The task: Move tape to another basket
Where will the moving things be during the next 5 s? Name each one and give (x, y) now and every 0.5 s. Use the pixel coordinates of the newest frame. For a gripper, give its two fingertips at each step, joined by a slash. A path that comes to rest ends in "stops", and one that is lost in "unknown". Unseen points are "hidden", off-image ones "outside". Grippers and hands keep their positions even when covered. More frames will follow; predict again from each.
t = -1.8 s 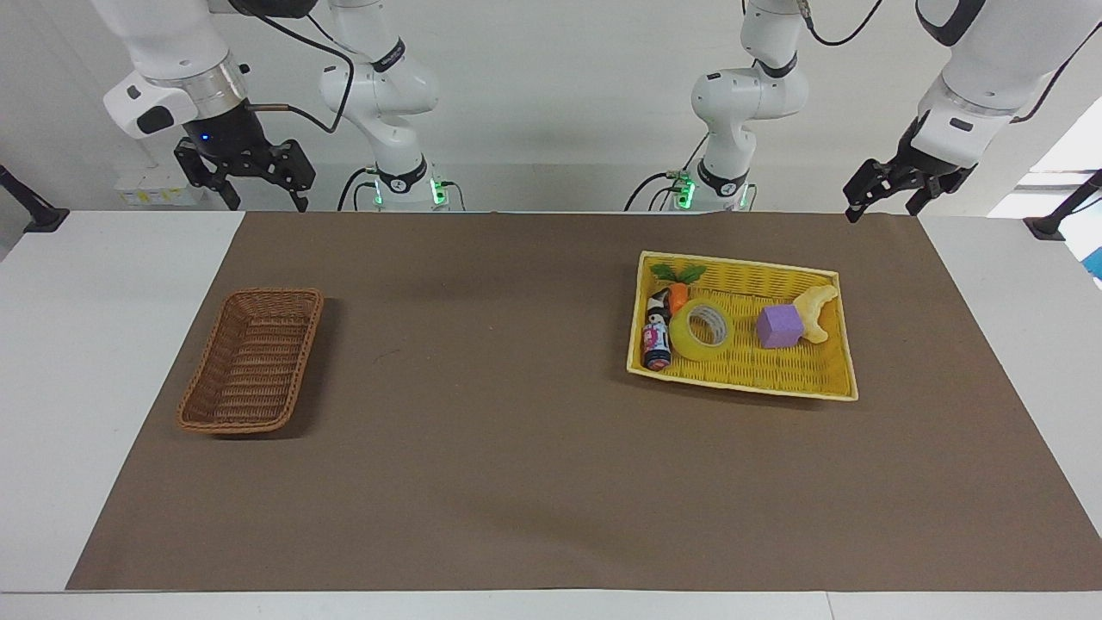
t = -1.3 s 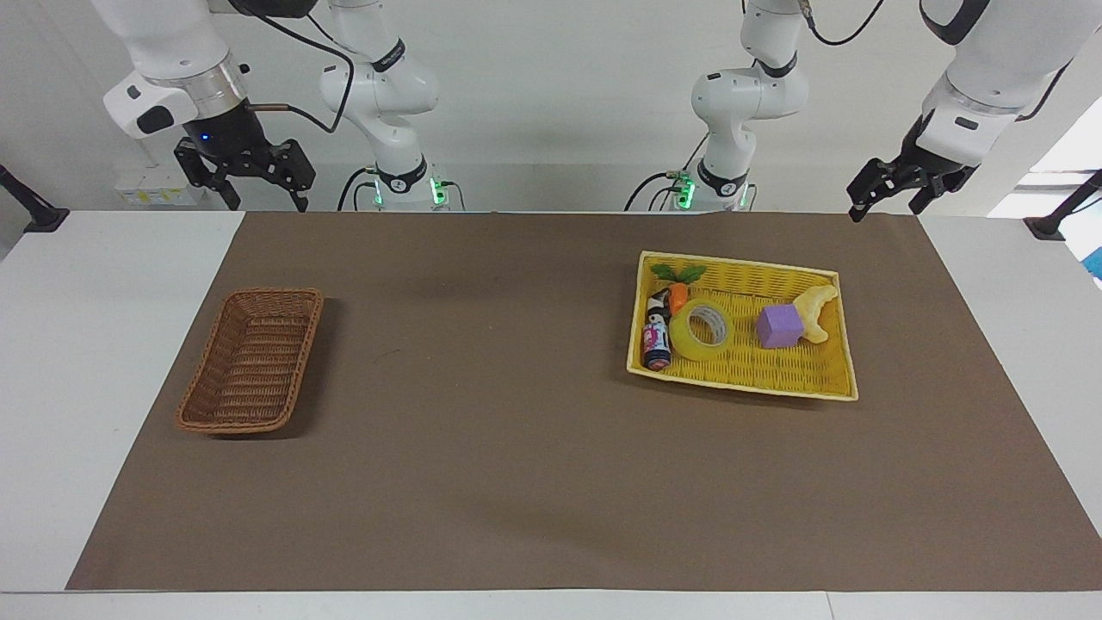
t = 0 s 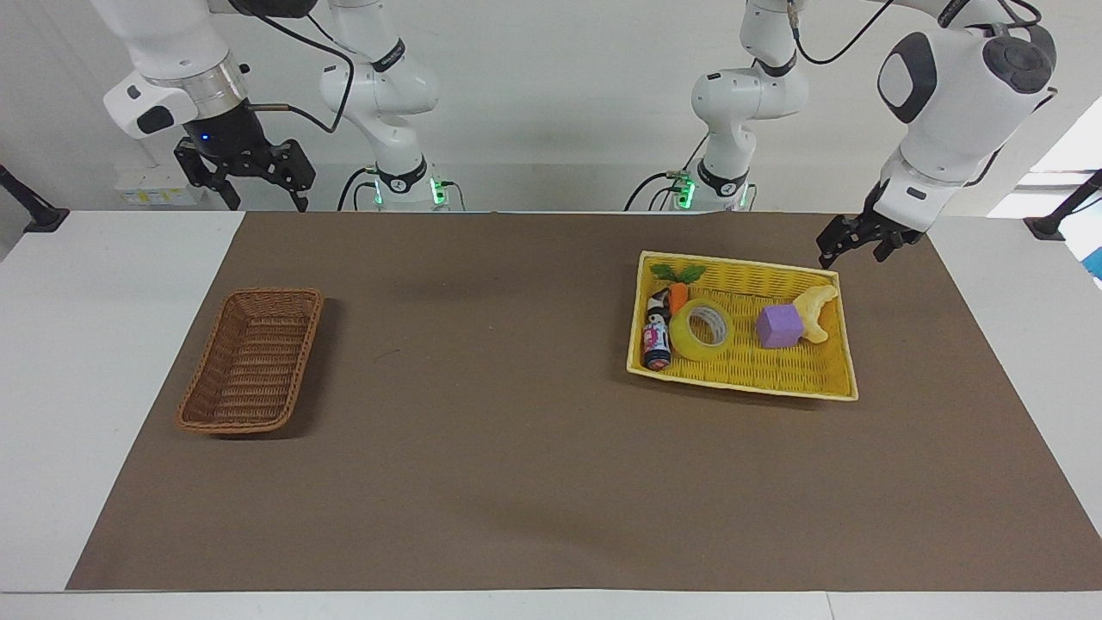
yellow tape roll: (701, 331) (701, 331) (701, 331) (701, 331) (701, 331) (713, 324) (726, 323) (646, 302) (558, 262) (513, 246) (495, 246)
robot's left gripper: (826, 264)/(877, 258) (794, 302)/(838, 297) (738, 324)/(779, 320) (706, 328)/(745, 320) (702, 331)/(724, 326) (729, 329)/(739, 326) (745, 323)/(754, 319) (664, 307)/(674, 304) (563, 268)/(574, 268) (524, 256)/(534, 257) (503, 255)/(512, 257)
robot's right gripper: (238, 205)/(301, 207) (238, 205)/(301, 207) (238, 205)/(301, 207) (238, 205)/(301, 207) (238, 205)/(301, 207) (236, 205)/(299, 207) (238, 204)/(300, 208) (261, 215)/(324, 214) (371, 257)/(430, 242) (425, 252)/(478, 231) (442, 238)/(490, 213)

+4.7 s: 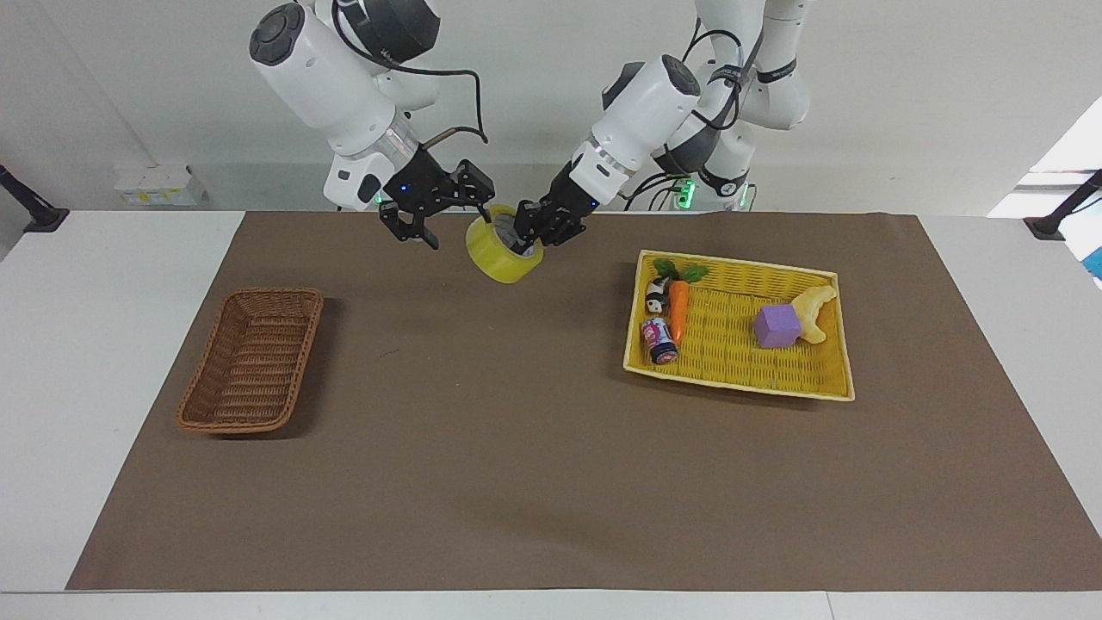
yellow tape roll: (503, 245) (488, 247) (465, 258) (420, 267) (349, 281) (260, 309) (258, 320) (263, 325) (252, 332) stops
robot's left gripper: (515, 255)/(524, 257) (499, 258)/(508, 260) (490, 257)/(500, 260) (504, 227)/(540, 237) (613, 277)/(650, 272) (736, 305)/(776, 298) (823, 289)/(872, 285) (832, 254)/(882, 249) (833, 250)/(885, 248) (848, 239)/(903, 235) (849, 239)/(904, 235)
robot's right gripper: (437, 244)/(487, 221) (447, 239)/(486, 217) (445, 236)/(474, 220) (390, 259)/(419, 249) (334, 272)/(364, 263) (222, 310)/(252, 298) (232, 318)/(259, 307) (241, 325)/(264, 315) (214, 347)/(254, 332) (204, 357)/(260, 350) (262, 293)/(317, 299)

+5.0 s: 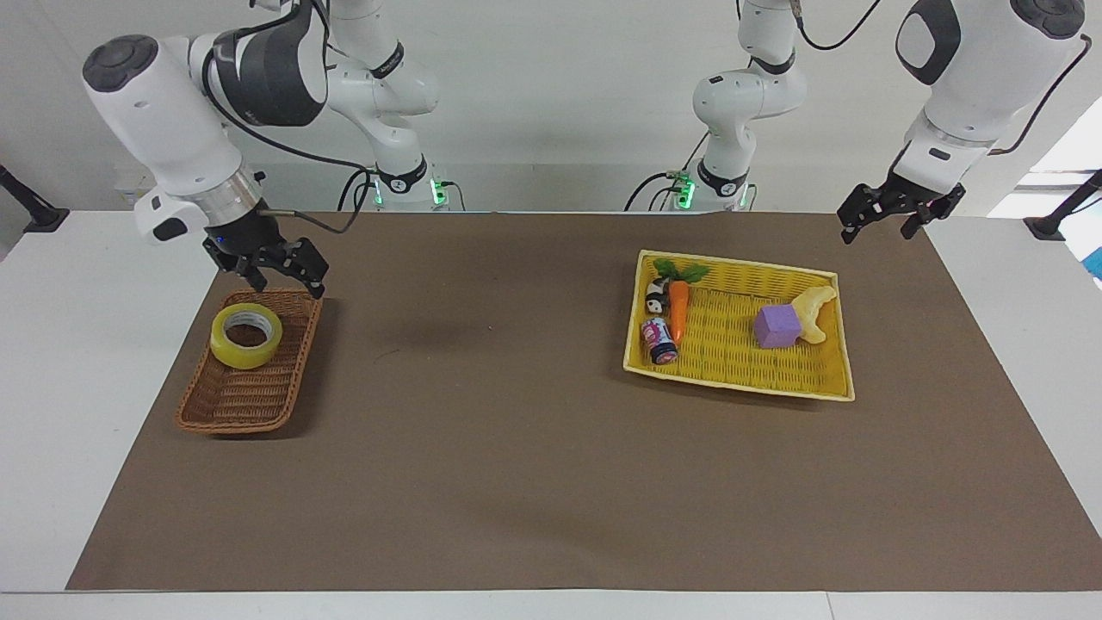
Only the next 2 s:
robot's right gripper: (263, 288)/(317, 294) (226, 197)/(278, 206) (242, 201)/(294, 210) (234, 202)/(288, 210) (220, 197)/(278, 207)

